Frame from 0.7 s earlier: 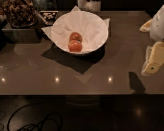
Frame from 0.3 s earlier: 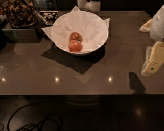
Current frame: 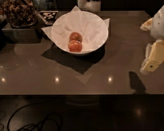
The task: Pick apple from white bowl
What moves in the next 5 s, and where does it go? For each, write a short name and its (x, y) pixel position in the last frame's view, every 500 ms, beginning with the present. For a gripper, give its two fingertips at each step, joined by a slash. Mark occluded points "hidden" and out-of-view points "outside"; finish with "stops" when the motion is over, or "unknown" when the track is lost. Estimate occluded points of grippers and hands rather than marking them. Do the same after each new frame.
robot gripper: (143, 72)/(141, 28) (134, 60)/(138, 20) (122, 53)/(129, 17) (109, 49)/(117, 15) (96, 45)/(106, 14) (91, 46)/(104, 17) (90, 44)/(100, 21) (90, 39)/(95, 26) (82, 42)/(87, 28) (72, 47)/(78, 28) (70, 46)/(76, 27)

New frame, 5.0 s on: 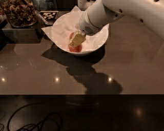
robot gripper: (70, 46)/(76, 27) (71, 42)/(78, 26) (73, 43)/(81, 30) (75, 48)/(82, 35) (74, 50)/(81, 38) (73, 51)/(80, 39) (72, 51)/(79, 39) (72, 51)/(79, 40) (71, 51)/(79, 41) (71, 50)/(79, 41) (70, 50)/(77, 40)

